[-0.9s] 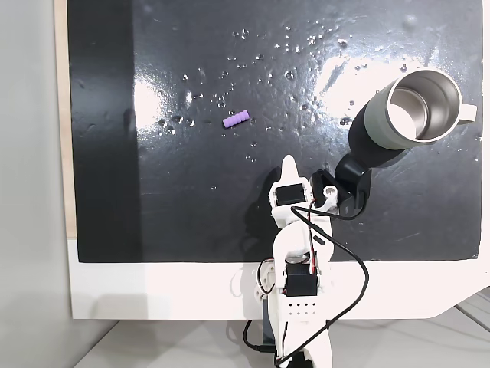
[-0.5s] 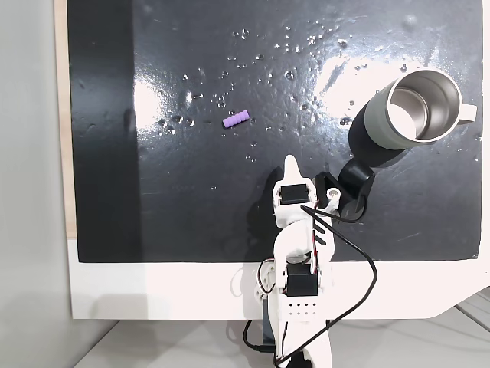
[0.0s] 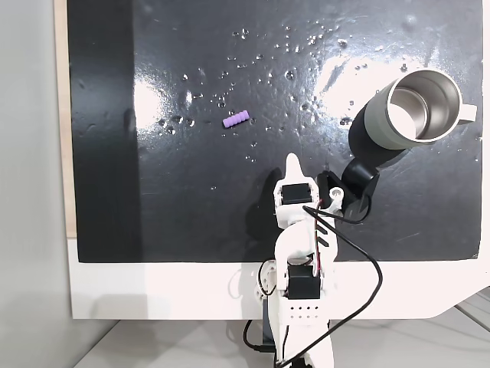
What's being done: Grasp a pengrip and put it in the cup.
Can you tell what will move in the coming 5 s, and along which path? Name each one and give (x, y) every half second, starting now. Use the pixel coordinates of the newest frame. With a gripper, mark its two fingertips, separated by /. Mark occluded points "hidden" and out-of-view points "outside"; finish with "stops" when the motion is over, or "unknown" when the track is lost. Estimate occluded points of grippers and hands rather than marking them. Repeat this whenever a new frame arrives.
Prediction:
gripper: (298, 154)/(298, 154) (302, 120)/(302, 120) (285, 107)/(285, 107) (265, 107)/(265, 107) (252, 120)/(250, 101) (246, 118)/(243, 100) (240, 120)/(237, 110) (234, 125)/(234, 124) (261, 118)/(261, 117) (367, 120)/(367, 119) (459, 121)/(458, 119)

